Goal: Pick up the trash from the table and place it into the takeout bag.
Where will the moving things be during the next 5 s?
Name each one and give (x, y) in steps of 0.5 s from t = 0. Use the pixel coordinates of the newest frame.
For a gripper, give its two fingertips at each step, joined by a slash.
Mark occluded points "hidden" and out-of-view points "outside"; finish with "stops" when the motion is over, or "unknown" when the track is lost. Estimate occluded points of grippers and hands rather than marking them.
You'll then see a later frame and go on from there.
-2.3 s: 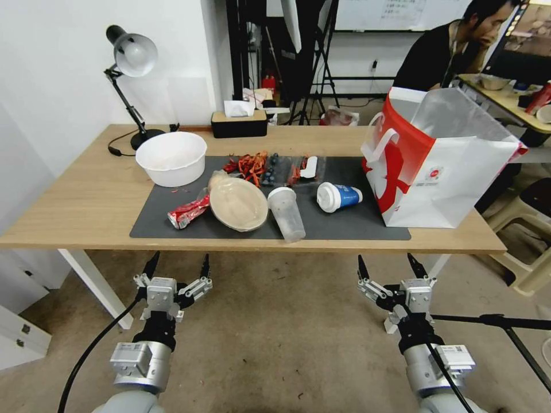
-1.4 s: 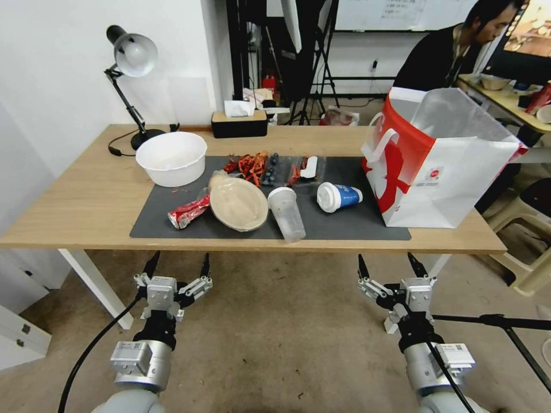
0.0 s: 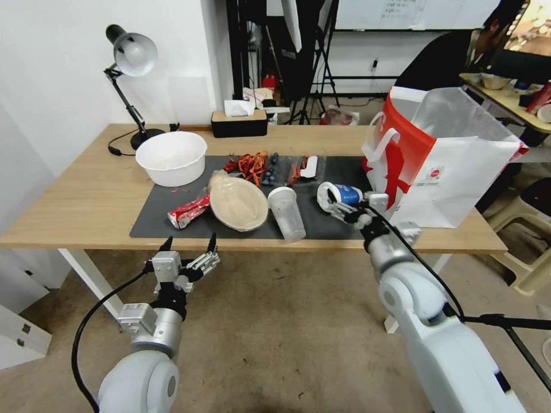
blue paper cup with white lid: (339, 197) (339, 197) (338, 196) (340, 194) (345, 179) (423, 65) (451, 110) hidden hidden hidden hidden
robot's right gripper: (366, 189)/(330, 190) (349, 188)/(314, 192) (347, 189)/(316, 195) (340, 195)/(326, 197) (344, 180)/(334, 182) (430, 69)/(417, 70) (482, 98)/(458, 96) (472, 84)/(429, 76) (423, 142)/(374, 151) (408, 227)/(364, 232) (402, 232)/(359, 236)

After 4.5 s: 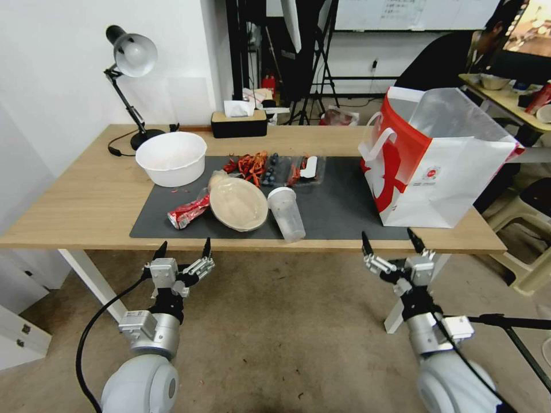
clear plastic cup: (287, 213) (287, 213) (287, 213) (287, 213) (288, 213) (297, 199) (398, 92) (437, 97) hidden hidden hidden
robot's right gripper: (408, 227)/(364, 232) (402, 232)/(359, 236) (346, 212)/(310, 216) (310, 215)/(281, 219) (303, 226)/(280, 229) (310, 216)/(290, 218) (408, 116)/(384, 114) (462, 110)/(434, 102) (462, 99)/(421, 84) (409, 139)/(362, 147) (409, 230)/(364, 234)

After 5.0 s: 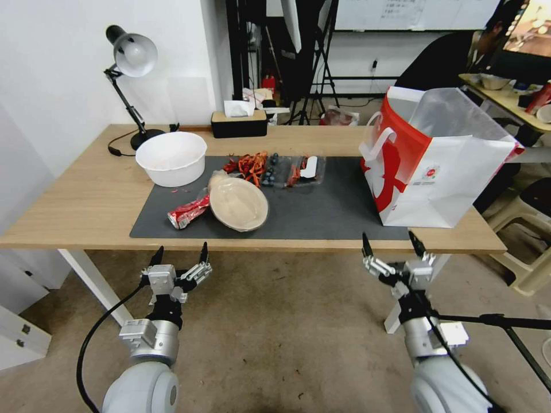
beige oval paper bowl: (238, 204) (238, 204) (238, 204) (239, 204) (240, 203) (252, 199) (265, 167) (306, 145) (383, 97) (446, 77) (478, 60)
robot's left gripper: (164, 248)/(206, 244) (180, 232)/(220, 231) (221, 229)/(247, 215) (228, 232)/(251, 217) (234, 226)/(250, 217) (238, 224)/(239, 223) (248, 193)/(249, 193) (275, 165)/(275, 165) (343, 115)/(343, 115) (399, 90)/(399, 90) (422, 75)/(422, 76)
robot's right gripper: (409, 230)/(364, 234) (408, 237)/(364, 239) (404, 235)/(360, 238) (405, 239)/(361, 242) (407, 240)/(362, 243) (407, 241)/(362, 243) (407, 242)/(363, 244) (408, 242)/(363, 244) (410, 239)/(365, 240) stops

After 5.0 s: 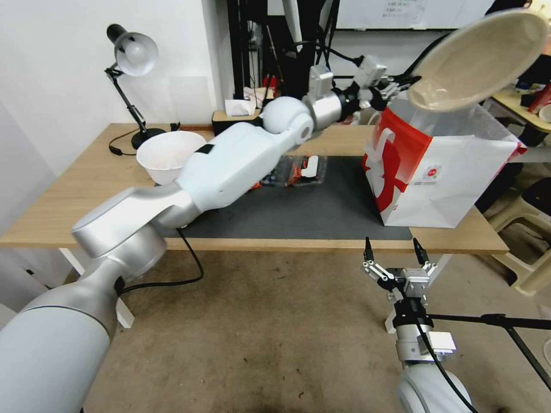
robot's left gripper: (422, 75)/(422, 76) (433, 91)/(435, 93) (403, 78)/(423, 92) (306, 90)/(336, 101) (242, 110)/(273, 113) (202, 143)/(233, 147) (171, 174)/(206, 176) (159, 199)/(197, 202) (154, 220)/(192, 223) (162, 213)/(198, 220) (165, 213)/(197, 223)
robot's right gripper: (413, 239)/(368, 239) (412, 240)/(367, 240) (413, 241)/(367, 240) (411, 240)/(365, 240) (408, 241)/(362, 241) (406, 243)/(361, 242) stops

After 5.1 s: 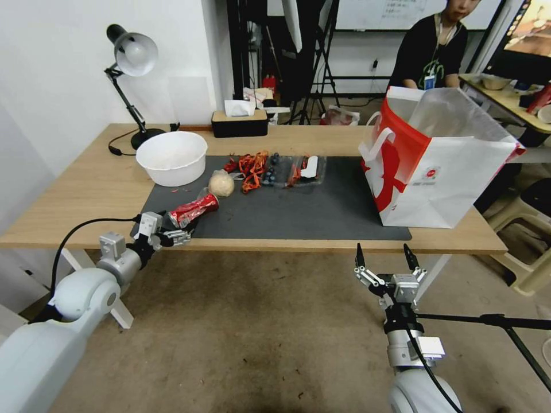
crushed red soda can: (193, 211) (195, 208) (198, 202) (216, 168) (252, 132) (294, 102) (376, 83) (422, 71) hidden hidden hidden
robot's left gripper: (167, 212)/(198, 222) (176, 211)/(198, 219) (183, 212)/(198, 218) (200, 170)/(214, 179) (234, 142)/(247, 151) (280, 108)/(293, 118) (356, 86)/(370, 98) (401, 76)/(417, 89) (430, 91)/(446, 106) (417, 87)/(445, 112) (343, 76)/(375, 90)

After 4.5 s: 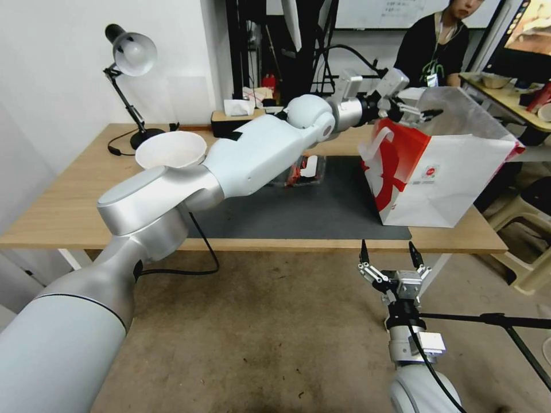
robot's left gripper: (417, 87)/(445, 112) (343, 76)/(375, 90) (274, 87)/(306, 93) (222, 109)/(253, 112) (190, 144)/(223, 149) (167, 177)/(203, 182) (155, 214)/(192, 217) (157, 218)/(194, 221) (180, 202)/(215, 207) (185, 184)/(217, 187) (200, 183)/(229, 183)
robot's right gripper: (409, 243)/(363, 241) (410, 242)/(364, 240) (409, 240)/(363, 239) (407, 241)/(361, 240) (404, 242)/(359, 241) (405, 243)/(360, 243) (404, 244)/(359, 243) (403, 245)/(358, 244) (401, 245)/(356, 244) stops

